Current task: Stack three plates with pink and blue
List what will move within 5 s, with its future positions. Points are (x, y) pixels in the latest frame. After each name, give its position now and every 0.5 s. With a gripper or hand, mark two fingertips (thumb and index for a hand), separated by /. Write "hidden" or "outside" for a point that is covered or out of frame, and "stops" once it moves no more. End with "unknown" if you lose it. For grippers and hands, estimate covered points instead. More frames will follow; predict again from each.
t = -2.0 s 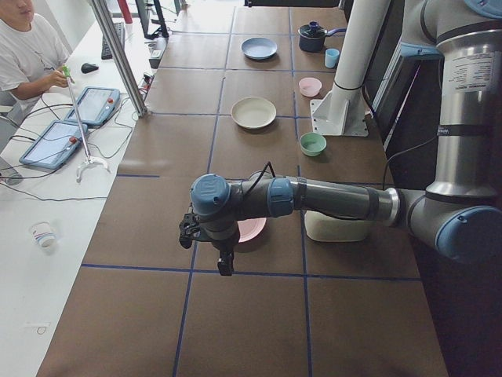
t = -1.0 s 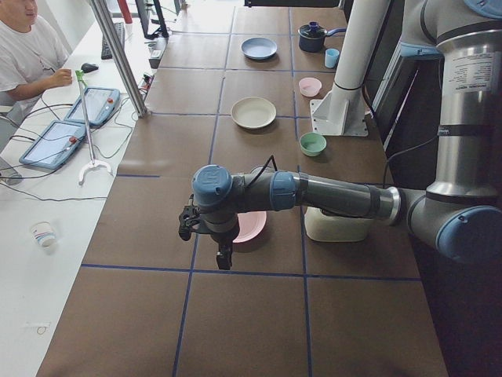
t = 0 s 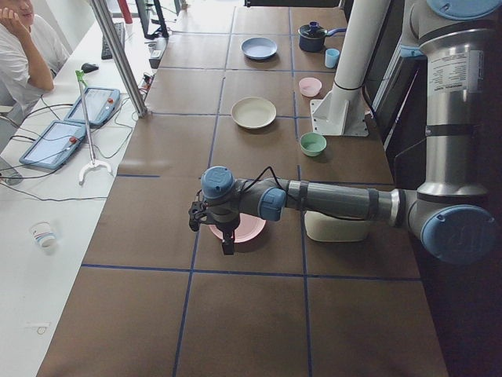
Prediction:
pink plate: (238, 219) (237, 217) (236, 213) (234, 201) (230, 155) (244, 128) (253, 111) stops
blue plate: (259, 48) (259, 48) (259, 48) (259, 48) (259, 48) (259, 48) (259, 48) (259, 48) (257, 49) (255, 49) (253, 61)
person's hand: (5, 16)/(7, 9) (6, 21)/(7, 11) (7, 23)/(8, 14) (8, 25)/(9, 16) (8, 25)/(9, 16) (8, 24)/(12, 15) (8, 24)/(13, 14) (11, 24)/(15, 17) stops
robot's left gripper: (232, 251)/(234, 227) (237, 249)/(237, 226) (238, 247)/(238, 230) (230, 222)/(230, 221) (228, 153)/(228, 152) (250, 122)/(250, 121) (252, 123)/(253, 116) (240, 125)/(242, 106) (235, 125)/(237, 106) stops
robot's right gripper: (245, 11)/(244, 6) (245, 12)/(244, 6) (246, 12)/(244, 7) (246, 13)/(245, 8) (247, 14)/(245, 8) (247, 14)/(246, 9) (248, 16)/(247, 11) (248, 28)/(247, 23) (251, 43)/(251, 39) (252, 45)/(252, 43) (248, 46)/(248, 46)

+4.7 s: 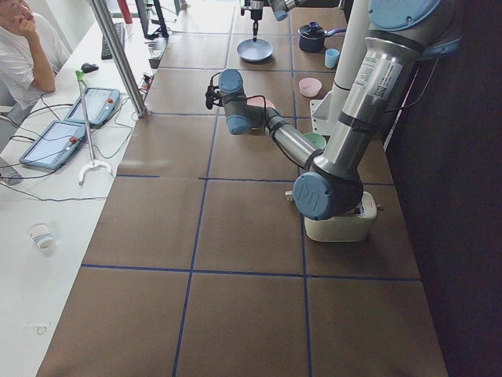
blue plate: (255, 50) (252, 67) (249, 84) (248, 94) (251, 103) (253, 110) stops
robot's left gripper: (234, 123)/(236, 104) (233, 122)/(235, 102) (230, 122)/(232, 101) (230, 122)/(232, 102) (230, 124)/(232, 104) (216, 151)/(220, 131) (184, 210)/(196, 189) (182, 251)/(195, 225) (203, 269)/(212, 241) (221, 269)/(226, 241) (227, 269)/(231, 241)
robot's right gripper: (252, 45)/(252, 44) (245, 49)/(245, 49) (241, 72)/(241, 72) (250, 93)/(250, 92) (252, 95)/(253, 93) (239, 63)/(242, 60) (237, 29)/(236, 25) (241, 12)/(239, 7) (246, 9)/(243, 4) stops

